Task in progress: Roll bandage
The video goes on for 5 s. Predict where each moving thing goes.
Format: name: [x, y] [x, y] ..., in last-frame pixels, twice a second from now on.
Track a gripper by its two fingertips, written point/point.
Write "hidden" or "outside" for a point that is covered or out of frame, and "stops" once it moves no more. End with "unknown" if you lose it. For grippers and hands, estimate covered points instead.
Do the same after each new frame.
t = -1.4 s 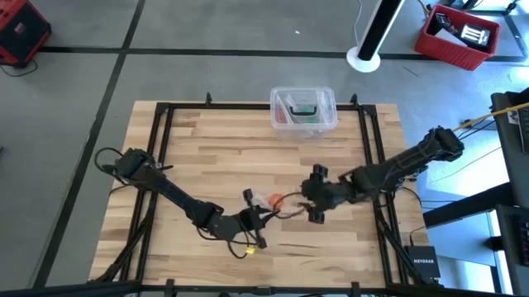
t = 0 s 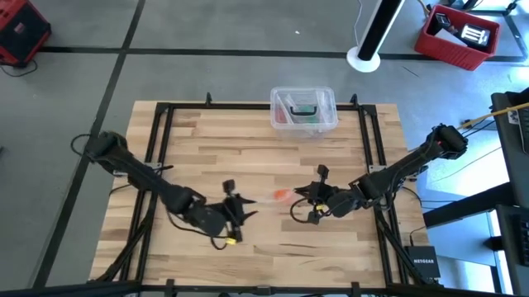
clear plastic zip bag: [276, 197] [276, 197] [276, 198] [275, 198] [273, 200] [270, 202] stops
orange bandage roll: [283, 195] [282, 196] [281, 196] [280, 197] [276, 199] [271, 201] [268, 203] hidden hidden hidden hidden
robot's left gripper: [257, 202]/[258, 209] [243, 198]/[245, 205] [253, 199]/[254, 206] [253, 197]/[254, 204] [255, 198]/[255, 201] [254, 200]/[254, 200] [250, 201]/[250, 201] [250, 201]/[250, 201] [251, 201]/[251, 201] [251, 201]/[251, 201] [253, 193]/[253, 199]
robot's right gripper: [294, 190]/[294, 190] [294, 190]/[294, 189] [294, 190]/[294, 190] [294, 190]/[294, 189] [294, 189]/[294, 189] [295, 196]/[295, 193] [263, 201]/[264, 189] [249, 203]/[248, 193] [251, 199]/[251, 198] [260, 199]/[260, 198] [258, 197]/[258, 196]

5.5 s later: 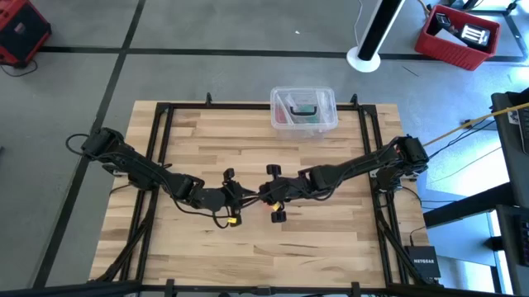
robot's left gripper: [255, 193]/[256, 197] [253, 182]/[253, 182] [248, 176]/[248, 176] [256, 187]/[257, 193] [259, 190]/[259, 196] [259, 190]/[259, 190] [256, 183]/[256, 183] [253, 184]/[253, 186] [257, 184]/[258, 190] [260, 188]/[261, 193] [261, 188]/[261, 188]
robot's right gripper: [258, 197]/[258, 195] [256, 192]/[256, 190] [266, 192]/[266, 190] [262, 193]/[262, 191] [261, 194]/[261, 192] [262, 193]/[262, 191] [271, 193]/[271, 191] [266, 190]/[267, 188] [263, 189]/[263, 187] stops

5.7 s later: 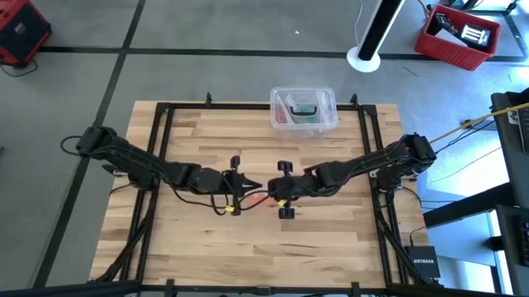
clear plastic zip bag: [264, 195] [261, 195] [264, 188] [269, 181] [268, 184] [267, 188] [266, 191] [264, 193] [255, 206] stops
orange bandage roll: [261, 199] [261, 199] [262, 192] [268, 188] [267, 192] [265, 196] [264, 199] [263, 200] [257, 211] stops
robot's left gripper: [262, 185]/[262, 185] [258, 190]/[258, 194] [254, 190]/[254, 195] [255, 190]/[256, 195] [256, 211]/[256, 215] [255, 208]/[255, 213] [256, 208]/[256, 213] [255, 205]/[254, 209] [257, 185]/[257, 191] [260, 188]/[260, 196] [262, 190]/[262, 194]
robot's right gripper: [270, 193]/[270, 191] [264, 194]/[265, 188] [278, 186]/[279, 180] [286, 187]/[291, 179] [284, 189]/[289, 180] [285, 187]/[289, 179] [274, 184]/[277, 176] [273, 185]/[273, 184] [265, 200]/[265, 200] stops

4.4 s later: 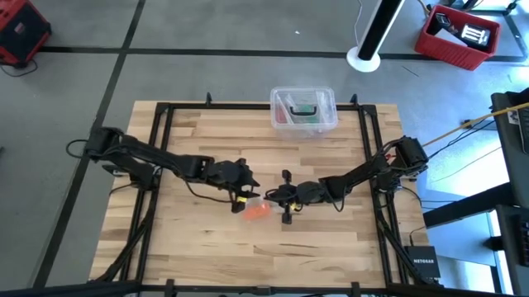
clear plastic zip bag: [255, 207] [257, 207] [262, 206] [264, 205] [261, 204] [262, 204] stops
robot's left gripper: [259, 187]/[258, 195] [262, 189]/[262, 195] [263, 192]/[263, 192] [266, 191]/[266, 191] [266, 191]/[266, 191] [268, 189]/[268, 189] [265, 190]/[265, 194] [265, 194]/[265, 199] [268, 190]/[268, 195] [269, 186]/[269, 186] [260, 166]/[260, 166]
robot's right gripper: [264, 198]/[264, 198] [264, 198]/[264, 198] [268, 197]/[268, 193] [266, 191]/[267, 186] [267, 192]/[267, 190] [270, 198]/[270, 197] [267, 197]/[267, 196] [268, 197]/[268, 195] [268, 196]/[268, 194] [268, 191]/[268, 190] [270, 195]/[271, 193]

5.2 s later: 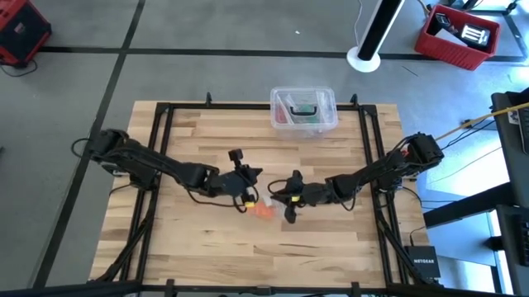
clear plastic zip bag: [266, 207] [267, 207] [269, 209] [269, 209] [270, 207] [271, 204] [268, 204] [266, 203] [265, 201] [265, 197] [264, 196]
orange bandage roll: [263, 210] [264, 211] [266, 213] [264, 213] [265, 211] [266, 207] [265, 206] [261, 206] [261, 203] [262, 197] [260, 197]
robot's left gripper: [261, 169]/[261, 169] [263, 190]/[263, 196] [270, 191]/[269, 198] [269, 194]/[269, 195] [270, 194]/[270, 194] [269, 191]/[269, 191] stops

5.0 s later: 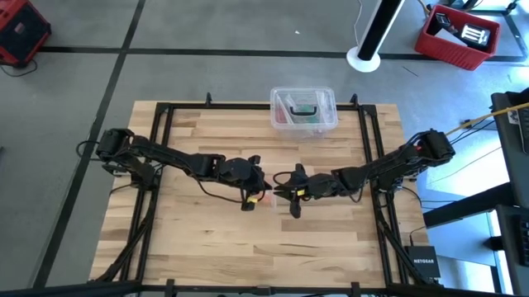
clear plastic zip bag: [264, 196] [262, 198] [262, 199] [261, 198] [261, 195] [262, 195] [269, 198] [283, 198] [291, 189] [289, 185] [288, 185]
orange bandage roll: [260, 197] [260, 200] [260, 201] [259, 199] [257, 195] [257, 195] [265, 197] [281, 204] [289, 198] [288, 194] [288, 194]
robot's left gripper: [271, 189]/[271, 189] [271, 190]/[271, 190] [271, 190]/[271, 190] [272, 188]/[272, 188] [272, 185]/[272, 185] [272, 185]/[272, 185] [272, 185]/[272, 185] [255, 186]/[255, 186] [258, 135]/[260, 144] [260, 102]/[264, 107] [265, 106]/[269, 111]
robot's right gripper: [273, 193]/[274, 189] [279, 194]/[279, 190] [272, 192]/[273, 188] [272, 190]/[272, 189] [269, 198]/[269, 197] [267, 208]/[268, 207] [274, 217]/[274, 215] [291, 184]/[292, 178] [315, 115]/[325, 107] [333, 105]/[343, 102] [329, 110]/[338, 107]

